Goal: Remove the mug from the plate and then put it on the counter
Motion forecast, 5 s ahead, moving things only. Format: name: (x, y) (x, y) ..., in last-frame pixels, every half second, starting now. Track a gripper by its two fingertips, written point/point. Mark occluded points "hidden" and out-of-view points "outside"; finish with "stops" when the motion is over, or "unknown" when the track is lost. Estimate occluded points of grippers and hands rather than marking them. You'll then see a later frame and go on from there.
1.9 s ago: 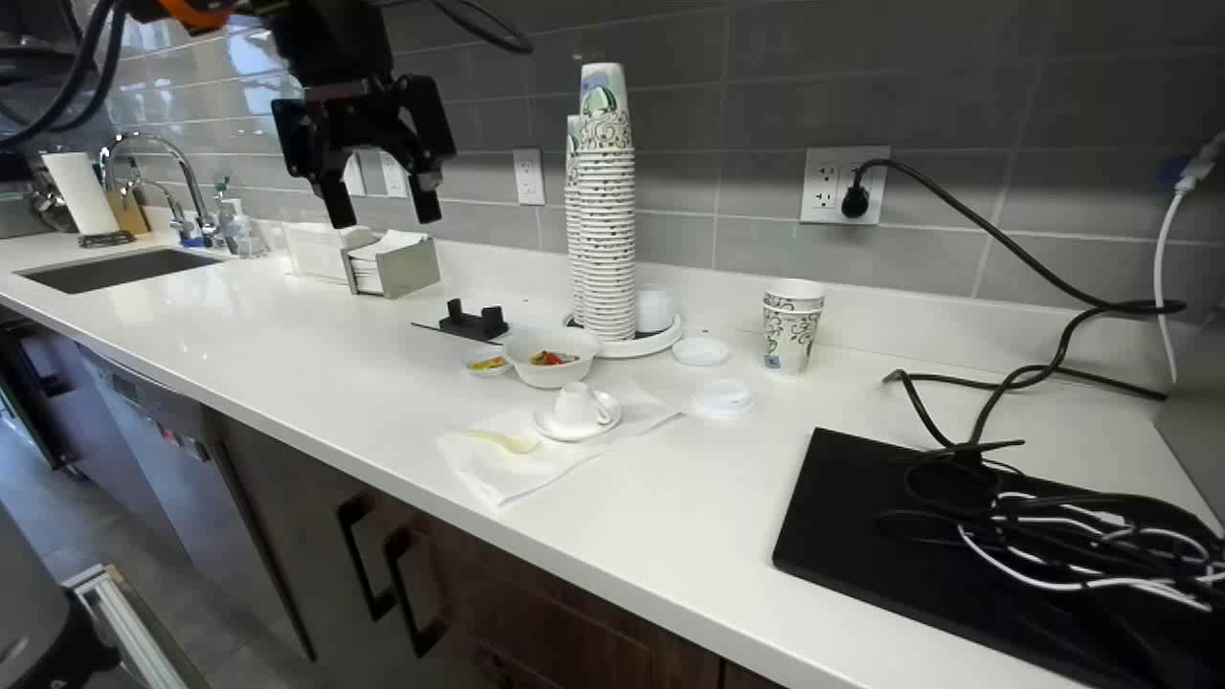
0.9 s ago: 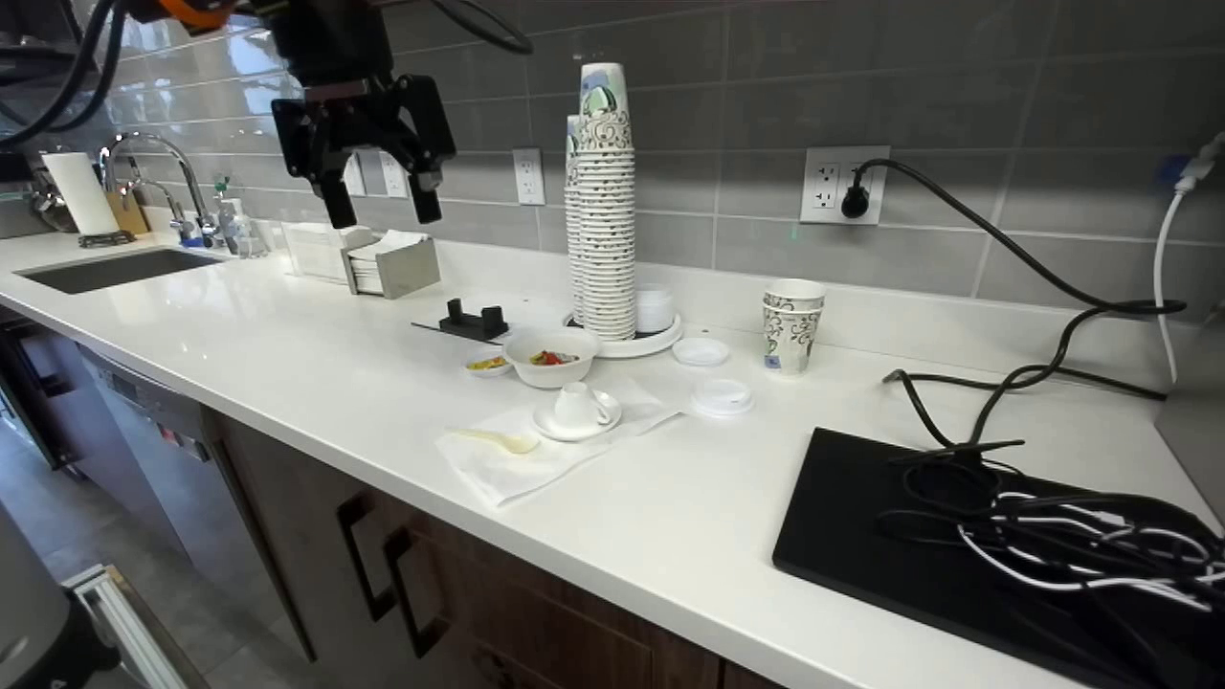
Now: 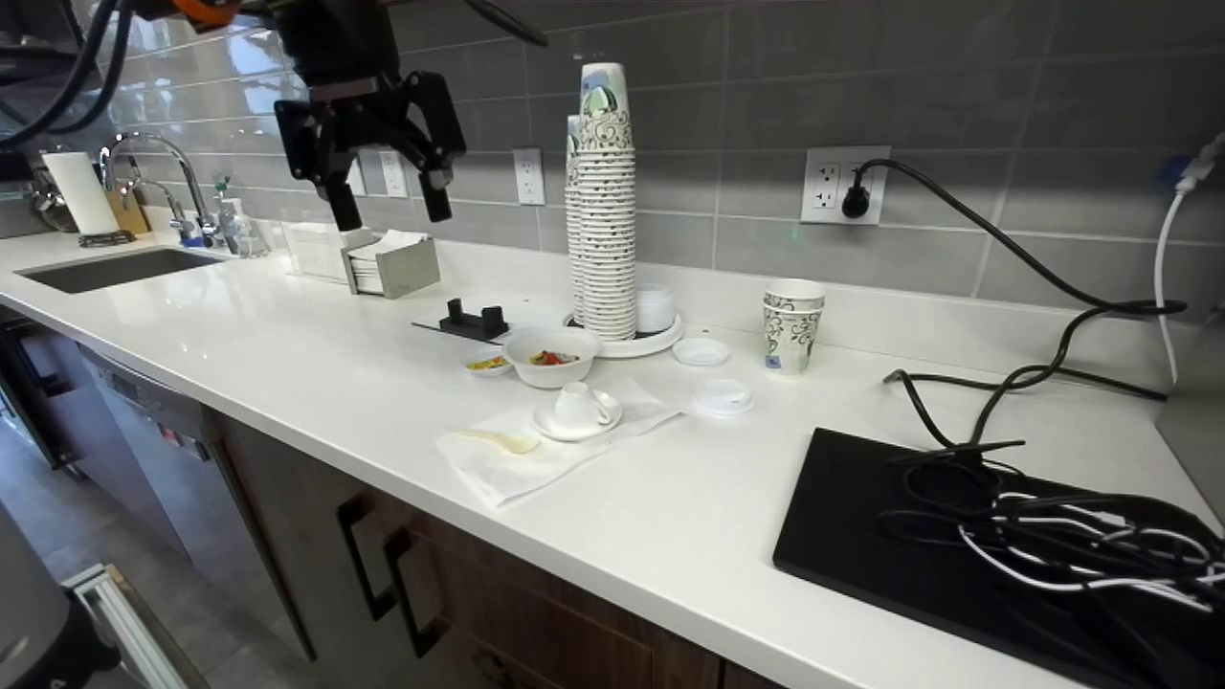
gripper: (442, 218)/(360, 228) (540, 229)/(433, 243) (634, 267)/(547, 292) (642, 274)/(560, 300) (639, 278)/(562, 306) (636, 318)/(586, 360) (639, 320)/(596, 365) (625, 342)/(580, 381) (636, 364)/(593, 402) (635, 374)/(595, 411) (627, 388)/(592, 422)

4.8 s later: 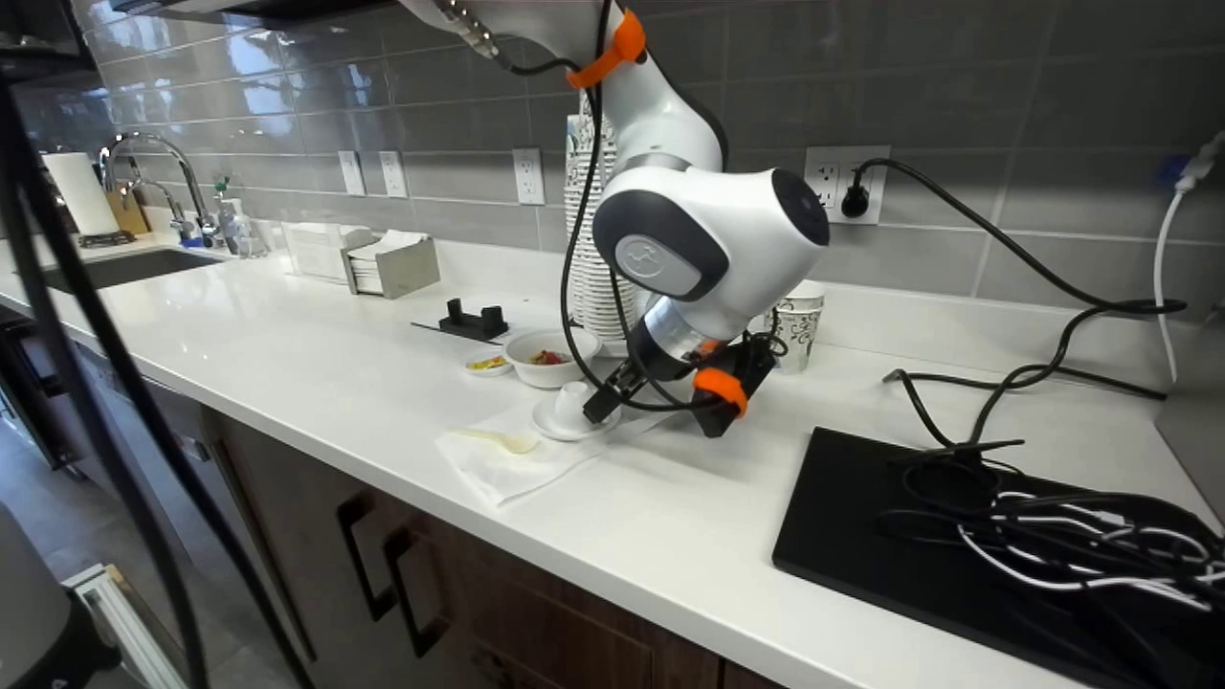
gripper: (630, 382)/(591, 418) (617, 399)/(593, 423) (616, 405)/(606, 416) (607, 406)/(607, 407) (604, 408)/(603, 408) (611, 388)/(601, 397) (603, 381)/(579, 402) (596, 370)/(572, 395) (616, 371)/(614, 399) (598, 330)/(612, 358) (600, 345)/(622, 378)

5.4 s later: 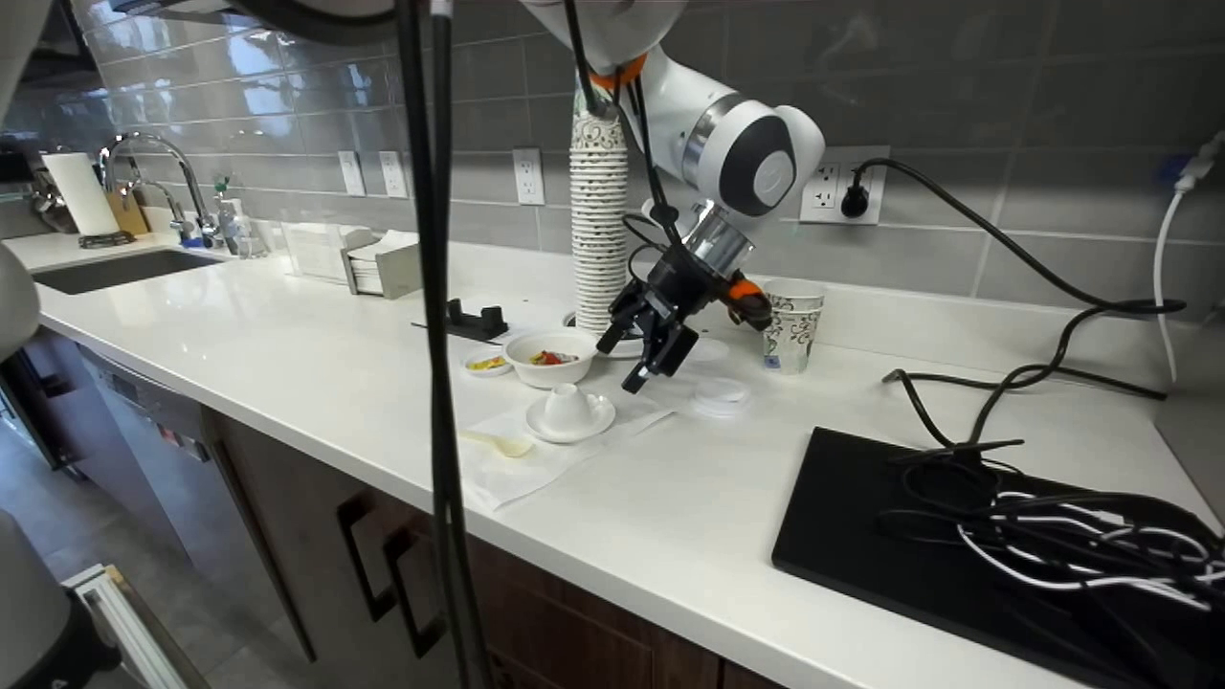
small white mug: (569, 406) (569, 406) (569, 406) (569, 406) (569, 406) (570, 406) (568, 403) (569, 394) (573, 378) (576, 371) (564, 359)
gripper: (605, 356)/(630, 392) (602, 362)/(630, 396) (599, 370)/(625, 401) (592, 387)/(610, 413) (589, 390)/(603, 412) (593, 395)/(597, 402) (594, 396)/(596, 400) (589, 382)/(591, 386) (596, 366)/(597, 371) (616, 367)/(615, 372) (602, 355)/(601, 358)

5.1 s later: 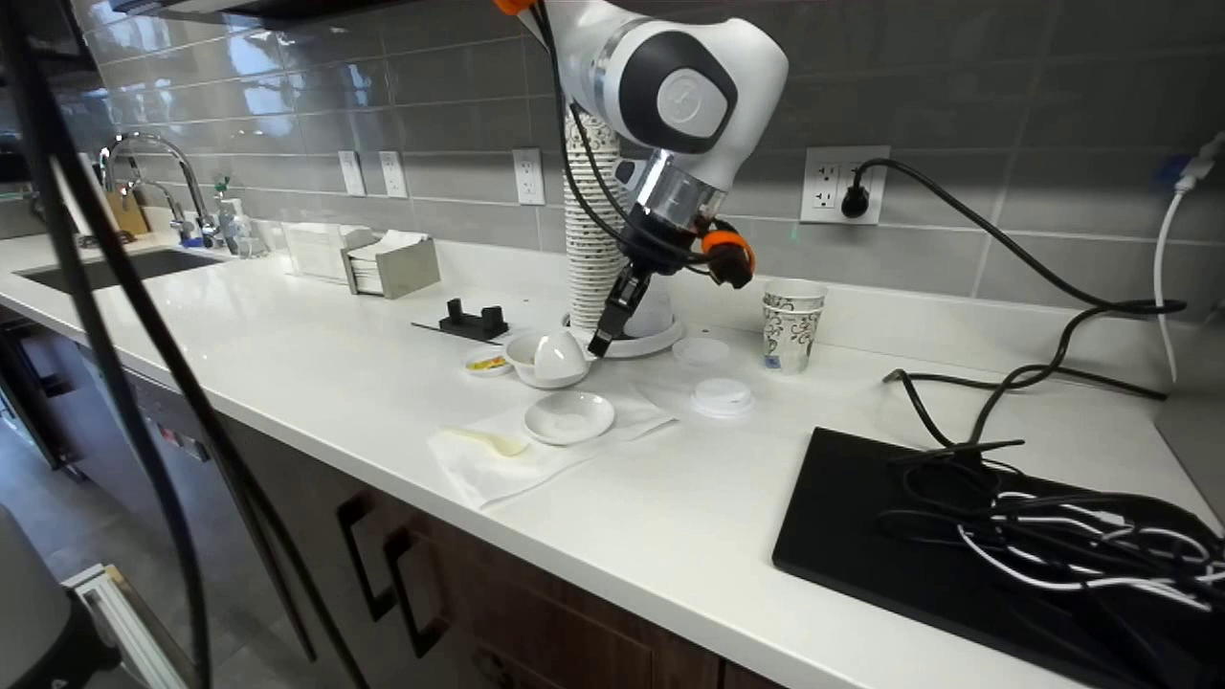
small white mug: (561, 356) (567, 357) (540, 348) (547, 343) (571, 339) (591, 342) (606, 346) (621, 354) (621, 359) (620, 365) (623, 373)
gripper: (599, 352)/(598, 355) (611, 362)/(608, 365) (582, 359)/(578, 361) (585, 359)/(581, 360) (609, 355)/(604, 356) (618, 374)/(612, 372) (634, 374)/(629, 370) (640, 379)/(636, 375) (636, 391)/(631, 385) stops

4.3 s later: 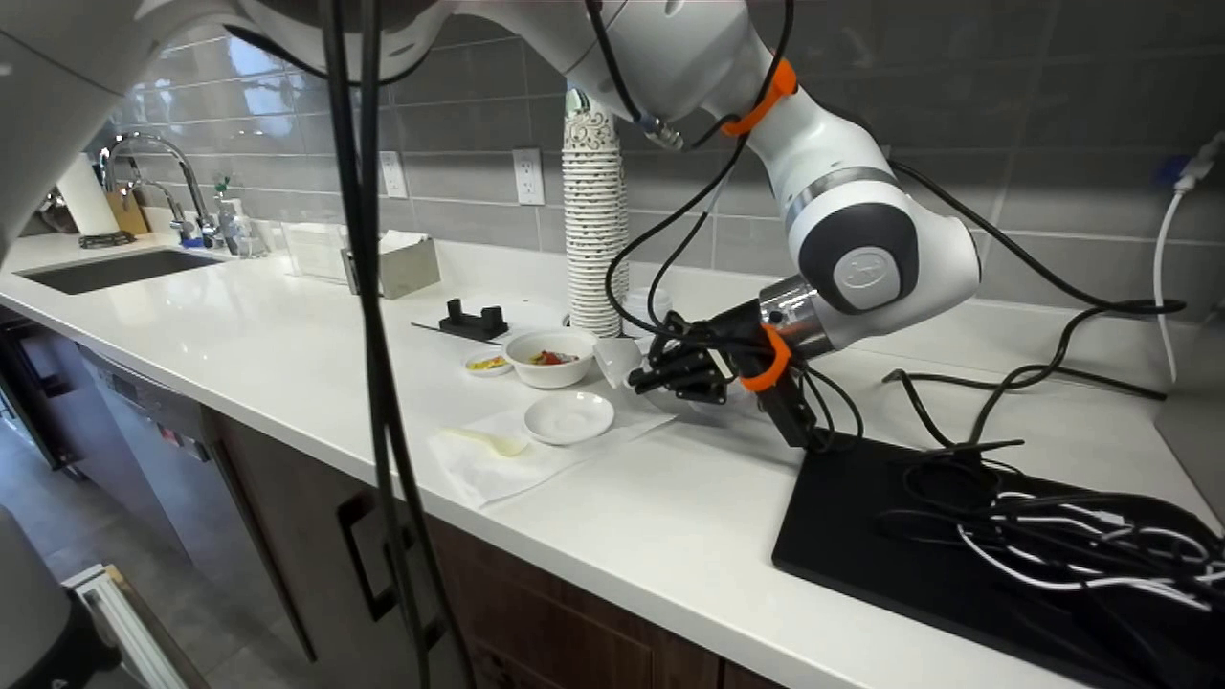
small white mug: (618, 362) (622, 370) (626, 379) (630, 385) (628, 387) (630, 393) stops
gripper: (636, 391)/(631, 385) (638, 394)/(633, 389) (642, 406)/(638, 399) (643, 410)/(640, 403) (637, 411)/(634, 404) (637, 421)/(632, 403) (646, 432)/(631, 380) (647, 424)/(627, 359) (647, 421)/(614, 367) (655, 417)/(613, 373) (668, 397)/(612, 373)

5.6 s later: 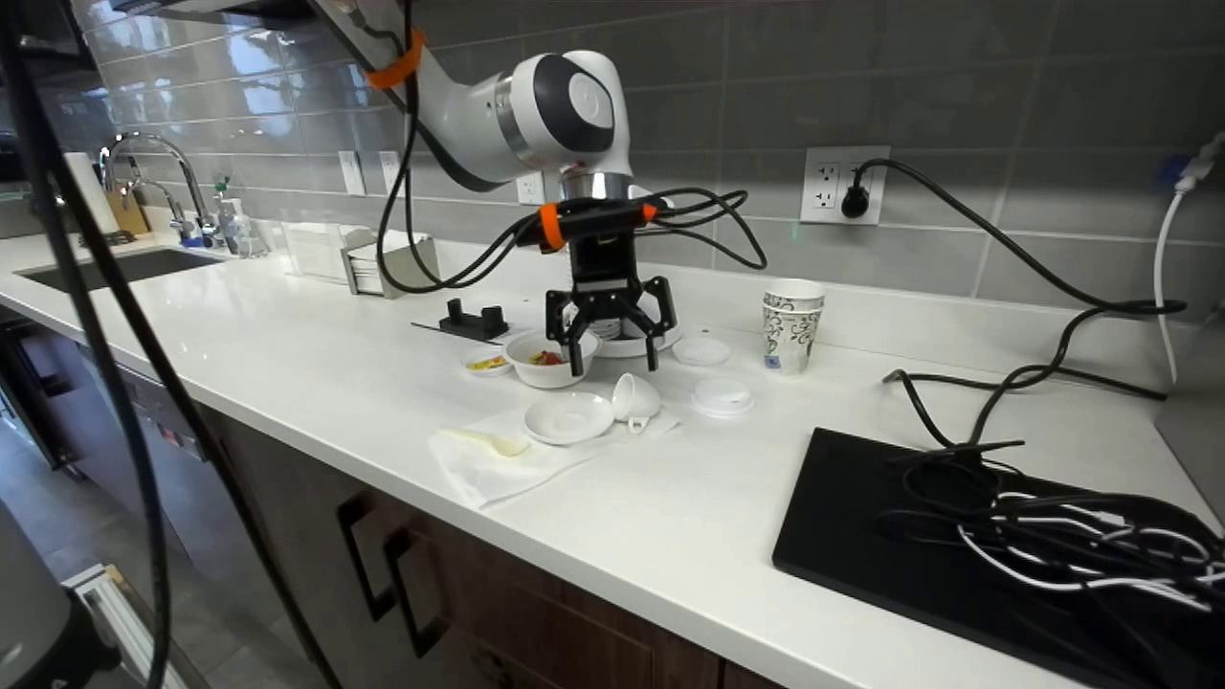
gripper: (653, 368)/(584, 374) (668, 346)/(599, 371) (670, 350)/(600, 375) (686, 337)/(624, 368) (683, 340)/(624, 369) (681, 352)/(624, 378) (684, 359)/(634, 382) (686, 367)/(647, 384) (689, 372)/(662, 383) (696, 382)/(669, 393) (700, 374)/(670, 387)

